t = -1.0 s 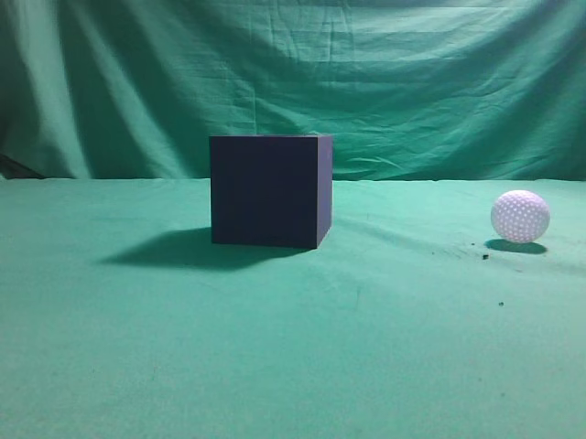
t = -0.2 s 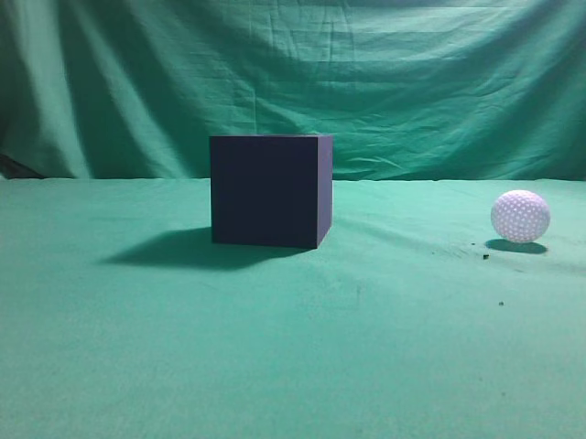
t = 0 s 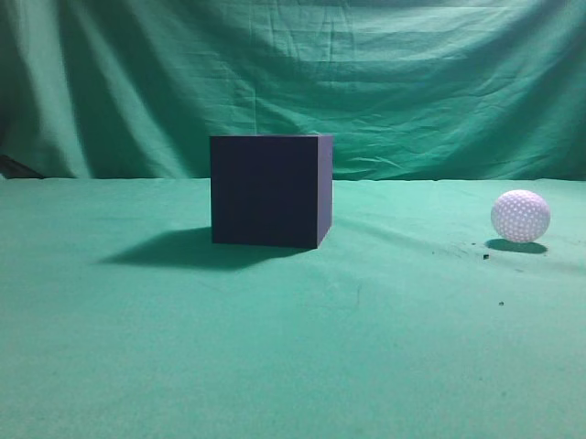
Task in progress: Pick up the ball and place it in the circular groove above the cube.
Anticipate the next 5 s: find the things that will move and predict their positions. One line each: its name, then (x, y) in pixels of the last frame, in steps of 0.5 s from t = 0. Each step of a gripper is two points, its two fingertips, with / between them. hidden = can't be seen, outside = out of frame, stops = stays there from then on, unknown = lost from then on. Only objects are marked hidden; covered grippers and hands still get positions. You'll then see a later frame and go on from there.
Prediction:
white dimpled ball: (520, 217) (520, 217) (520, 217) (520, 217) (520, 217) (502, 164) (340, 56) (288, 86) (278, 124) (277, 134) (277, 134)
robot's right gripper: outside outside outside (567, 128)/(576, 128) (486, 217)/(535, 209) (489, 212)/(518, 209) (312, 48)/(341, 52) (257, 109)/(287, 110) (238, 118)/(296, 118) outside outside

